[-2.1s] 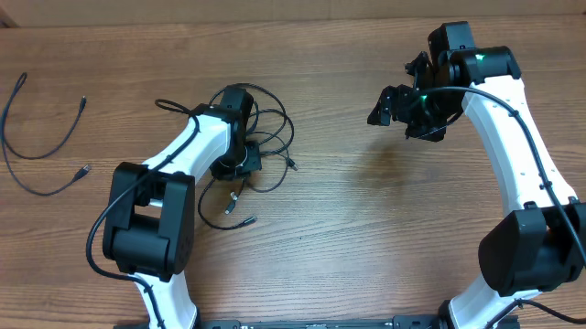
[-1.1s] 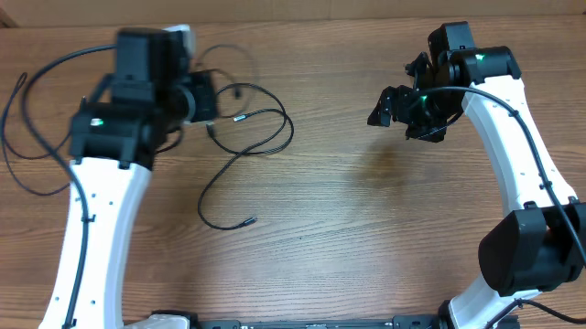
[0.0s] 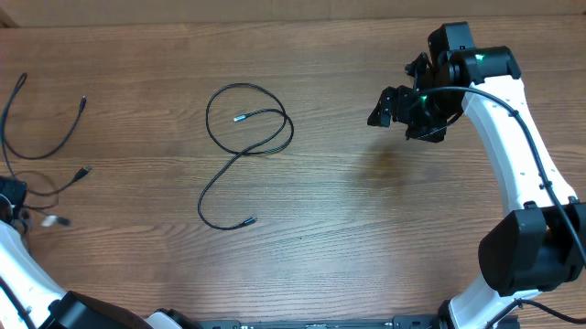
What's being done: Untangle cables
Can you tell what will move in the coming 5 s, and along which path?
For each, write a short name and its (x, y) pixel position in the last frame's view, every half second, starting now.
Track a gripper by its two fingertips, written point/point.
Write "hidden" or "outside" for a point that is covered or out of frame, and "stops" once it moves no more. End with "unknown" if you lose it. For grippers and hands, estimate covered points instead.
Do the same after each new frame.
thin black cable with white tag: (31, 207) (52, 219) stops
black cable with silver plugs: (246, 150) (246, 150) (246, 150) (246, 150) (246, 150) (246, 151) (241, 153) (214, 114) (145, 62) (91, 90) (94, 113)
robot's left gripper: (2, 207)/(8, 192) (25, 175)/(51, 133) (216, 110)/(256, 124) (249, 116)/(274, 137) (250, 135)/(267, 150) (252, 146)/(267, 158) (258, 152)/(258, 152) (234, 91)/(234, 91) outside (58, 18)/(59, 18) (6, 61)/(57, 38)

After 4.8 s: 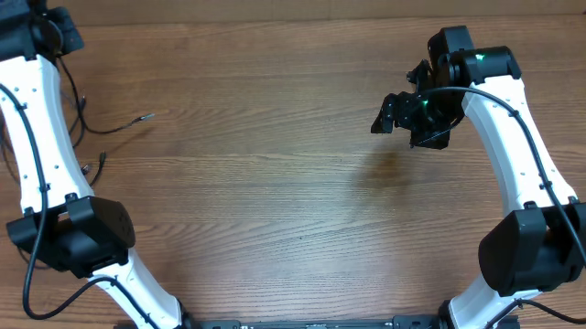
robot's left gripper: (41, 41)/(53, 37) outside/(51, 22) (49, 68)/(103, 39) (123, 69)/(183, 64) (133, 78)/(192, 76) stops
robot's right gripper: (378, 134)/(413, 143) (378, 133)/(412, 142) (378, 122)/(414, 128) (407, 126)/(454, 128) (441, 130)/(503, 134) (442, 129)/(504, 134) (432, 135)/(492, 138) (433, 134)/(493, 138) (456, 94)/(518, 99) (452, 126)/(512, 124) (442, 161)/(497, 157)

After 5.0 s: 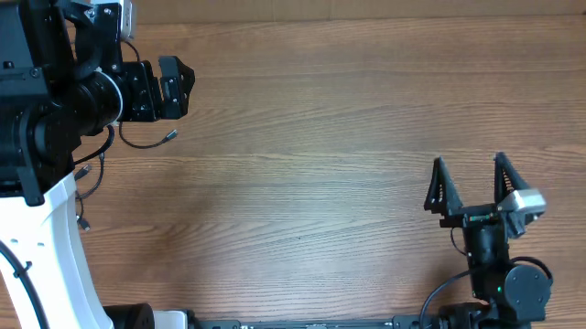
robot's left gripper: (133, 78)/(193, 76) (133, 78)/(193, 76) (133, 78)/(193, 76) (133, 78)/(193, 76) (133, 78)/(193, 76) (125, 95)/(188, 96) (153, 144)/(211, 158) (156, 179)/(209, 186) (158, 191)/(209, 195) stops
robot's right gripper: (442, 161)/(497, 157) (433, 175)/(485, 171) (419, 183)/(467, 180) (412, 187)/(459, 182) stops

